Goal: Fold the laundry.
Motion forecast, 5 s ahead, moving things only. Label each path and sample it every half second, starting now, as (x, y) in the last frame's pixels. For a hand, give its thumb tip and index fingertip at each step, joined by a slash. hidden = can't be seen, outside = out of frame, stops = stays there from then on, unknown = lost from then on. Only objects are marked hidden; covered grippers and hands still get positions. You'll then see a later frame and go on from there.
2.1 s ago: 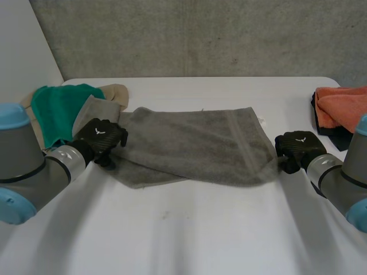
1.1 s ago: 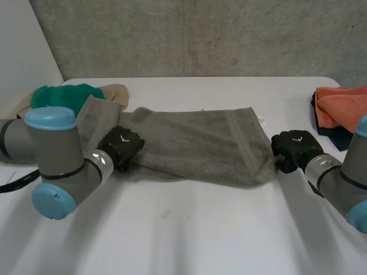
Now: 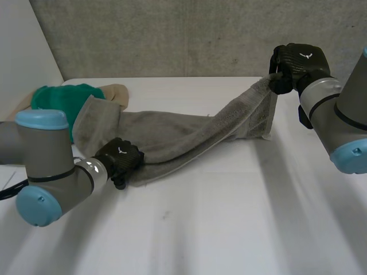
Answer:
gray towel: (172, 133) (175, 130) (180, 132) (178, 142) (185, 134) (201, 112) (217, 113) (197, 135) (186, 64) (186, 67) (181, 125)
left robot hand: (121, 187)/(136, 170) (121, 168)/(134, 159) (108, 115)/(117, 96) (119, 133)/(129, 100) (141, 158)/(143, 128) (151, 141)/(145, 113) (130, 142)/(128, 124) (97, 146)/(101, 138) outside outside (84, 165)/(89, 153)
right robot hand: (273, 85)/(273, 74) (278, 88)/(279, 77) (278, 104)/(275, 93) (260, 116)/(258, 105) (267, 94)/(266, 81) (267, 38)/(265, 19) (295, 23)/(295, 6) (301, 91)/(298, 78) outside outside (292, 140)/(291, 130)

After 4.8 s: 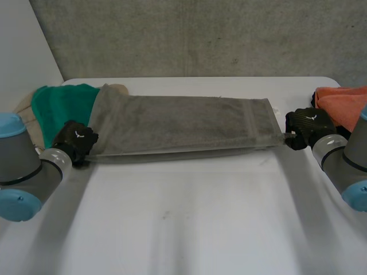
gray towel: (181, 125) (181, 125) (182, 125) (188, 136) (198, 168) (193, 161) (193, 161) (200, 156) (201, 155) (199, 156) (190, 164)
left robot hand: (84, 164)/(89, 154) (85, 164)/(89, 152) (86, 161)/(92, 151) (75, 173)/(85, 165) (62, 196)/(87, 176) (94, 185)/(112, 157) (124, 210)/(143, 182) (126, 196)/(135, 181) (110, 194)/(117, 182) (93, 198)/(101, 187) (85, 198)/(98, 183)
right robot hand: (288, 142)/(288, 132) (296, 137)/(295, 128) (299, 136)/(298, 126) (314, 154)/(309, 144) (336, 178)/(325, 170) (316, 153)/(312, 143) (315, 152)/(312, 142) (315, 151)/(313, 142) (316, 152)/(314, 142) (320, 152)/(317, 141) (331, 150)/(325, 140)

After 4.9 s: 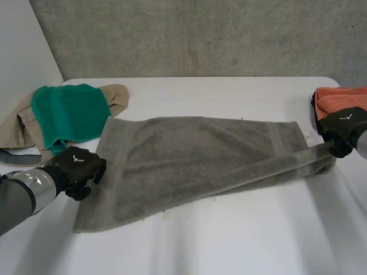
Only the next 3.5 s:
gray towel: (190, 164) (190, 164) (193, 162) (197, 161) (197, 160) (197, 160) (196, 161) (193, 162)
left robot hand: (84, 193)/(96, 182) (86, 221)/(108, 192) (95, 220)/(112, 197) (103, 218)/(116, 201) (104, 212)/(114, 198) (104, 210)/(114, 196) (122, 211)/(131, 197) (151, 212)/(160, 199)
right robot hand: (334, 151)/(327, 140) (319, 148)/(315, 137) (315, 145)/(311, 136) (311, 143)/(308, 134) (308, 144)/(305, 135) (307, 146)/(303, 136) (309, 144)/(306, 134) (312, 140)/(309, 131)

